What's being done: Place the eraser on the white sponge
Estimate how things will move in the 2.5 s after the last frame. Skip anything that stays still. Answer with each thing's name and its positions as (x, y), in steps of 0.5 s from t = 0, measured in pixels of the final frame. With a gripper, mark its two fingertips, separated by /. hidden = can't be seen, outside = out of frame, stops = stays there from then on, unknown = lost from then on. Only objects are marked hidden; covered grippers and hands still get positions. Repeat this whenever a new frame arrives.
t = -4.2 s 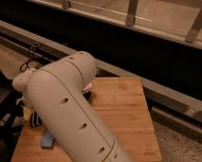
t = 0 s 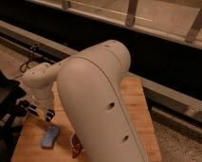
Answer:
black eraser with white stripes: (41, 113) (42, 115) (43, 116) (43, 121) (44, 127) (45, 131)
robot's right gripper: (46, 119)/(50, 114) (46, 121)/(51, 116) (47, 123)/(52, 118) (48, 124)/(52, 119) (49, 130)/(53, 125) (47, 142)/(57, 129)

